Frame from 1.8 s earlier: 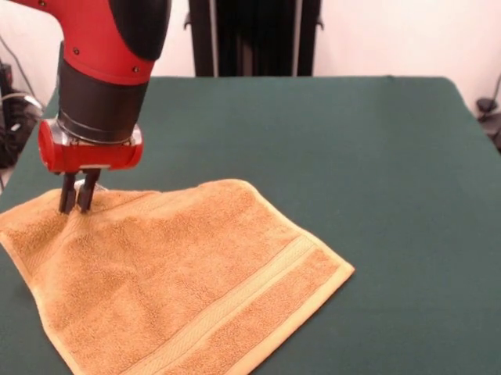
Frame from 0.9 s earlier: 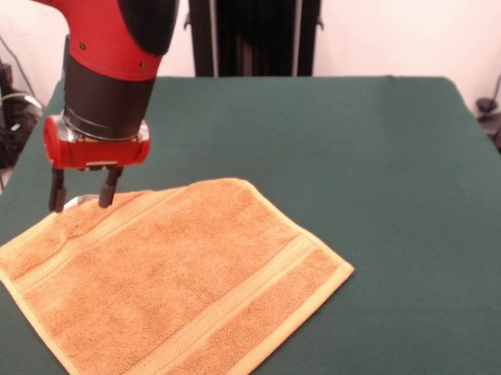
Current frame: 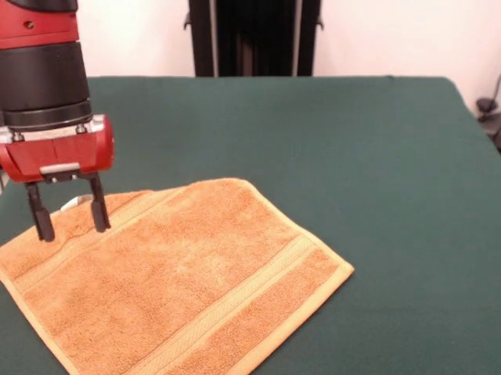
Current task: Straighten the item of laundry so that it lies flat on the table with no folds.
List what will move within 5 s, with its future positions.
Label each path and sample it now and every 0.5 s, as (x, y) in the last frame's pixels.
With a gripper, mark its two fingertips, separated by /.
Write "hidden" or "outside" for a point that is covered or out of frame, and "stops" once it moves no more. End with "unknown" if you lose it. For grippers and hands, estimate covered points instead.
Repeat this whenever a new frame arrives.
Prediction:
gripper: (102, 229)/(62, 236) (161, 236)/(124, 247) (237, 206)/(206, 221) (247, 176)/(221, 191) (220, 177)/(195, 191) (211, 184)/(186, 197) (211, 184)/(186, 197) (195, 193)/(191, 195) (193, 195)/(193, 195) (192, 189)/(192, 189) (165, 128)/(165, 128)

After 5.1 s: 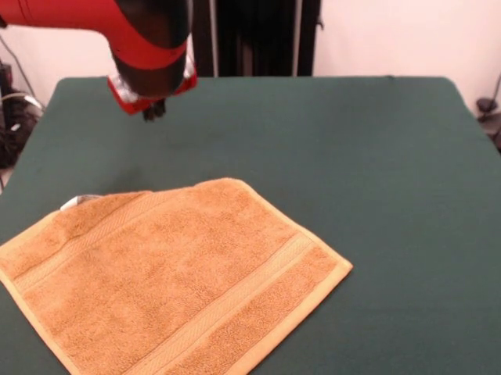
gripper: (158, 114)/(158, 114) (144, 129)/(144, 129) (118, 164)/(118, 164) (155, 170)/(155, 170) (238, 201)/(238, 201) (286, 233)/(286, 233) (228, 232)/(228, 232) (223, 217)/(223, 217) (250, 224)/(250, 224) (216, 215)/(202, 209) (209, 208)/(191, 199)

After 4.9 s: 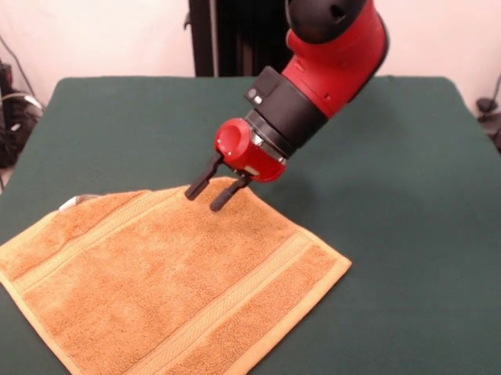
gripper: (209, 208)/(191, 199) (238, 214)/(218, 205) (259, 219)/(236, 212) (267, 216)/(244, 210) (281, 204)/(259, 198) (287, 204)/(266, 199) (285, 204)/(265, 198) (286, 204)/(266, 199) (286, 205)/(267, 199) (282, 206)/(265, 201) (270, 209)/(254, 203)

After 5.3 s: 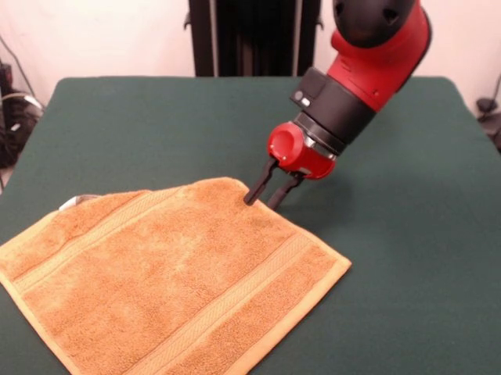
orange towel: (164, 279) (164, 279) (164, 279) (164, 279) (163, 279) (161, 279) (157, 280) (153, 280) stops
gripper: (265, 210)/(249, 204) (255, 211)/(239, 205) (250, 211)/(234, 205) (248, 212)/(233, 206) (242, 212)/(225, 207) (236, 213)/(220, 207) (227, 213)/(210, 206) (215, 213)/(196, 206) stops

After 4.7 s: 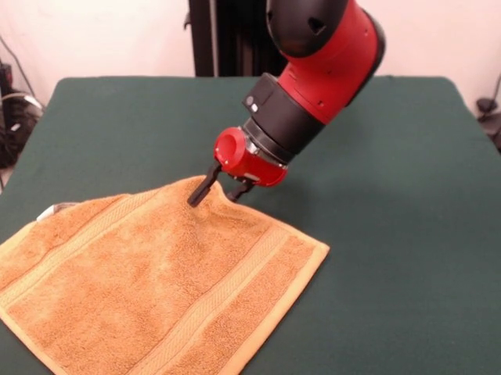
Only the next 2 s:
gripper: (214, 212)/(195, 206) (204, 210)/(204, 210) (201, 208)/(201, 208) (198, 206)/(198, 206) (197, 203)/(197, 203)

